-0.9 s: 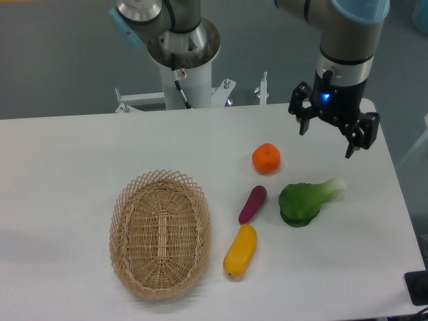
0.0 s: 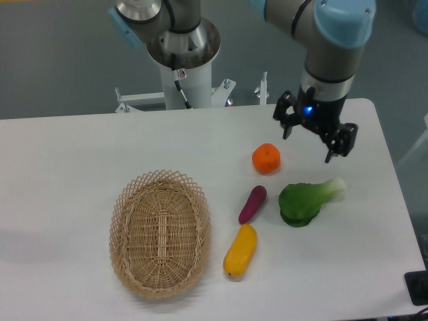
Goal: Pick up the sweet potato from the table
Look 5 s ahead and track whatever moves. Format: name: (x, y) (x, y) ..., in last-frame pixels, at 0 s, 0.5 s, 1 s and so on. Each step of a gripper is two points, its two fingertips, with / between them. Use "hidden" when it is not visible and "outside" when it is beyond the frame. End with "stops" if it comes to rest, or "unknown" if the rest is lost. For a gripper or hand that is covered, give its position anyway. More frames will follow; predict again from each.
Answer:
purple sweet potato: (253, 204) (253, 204) (253, 204) (253, 204) (253, 204) (250, 204) (250, 203) (258, 198) (273, 183) (289, 166) (298, 158)
gripper: (329, 157)/(290, 135) (288, 183)/(252, 166) (275, 201)/(244, 183) (271, 206)/(241, 188) (264, 206)/(235, 188) (264, 206)/(240, 192) (258, 204)/(248, 198) (271, 196)/(260, 190) (281, 187)/(267, 180) (304, 164)/(290, 157) (312, 160)/(298, 153)

